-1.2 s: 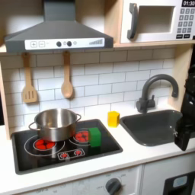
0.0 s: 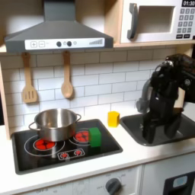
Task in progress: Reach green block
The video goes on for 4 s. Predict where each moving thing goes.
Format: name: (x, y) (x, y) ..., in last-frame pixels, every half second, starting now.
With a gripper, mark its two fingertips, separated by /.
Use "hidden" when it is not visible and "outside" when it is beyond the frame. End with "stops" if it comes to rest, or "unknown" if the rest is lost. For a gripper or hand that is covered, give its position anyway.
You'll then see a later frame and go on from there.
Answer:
gripper: (149, 140)/(166, 135) (129, 131)/(146, 126) (115, 125)/(131, 121) (99, 126)/(115, 121) (90, 129)/(106, 125) (86, 132)/(102, 128) (86, 135)/(101, 131) (86, 139)/(101, 135) (84, 144)/(99, 140)

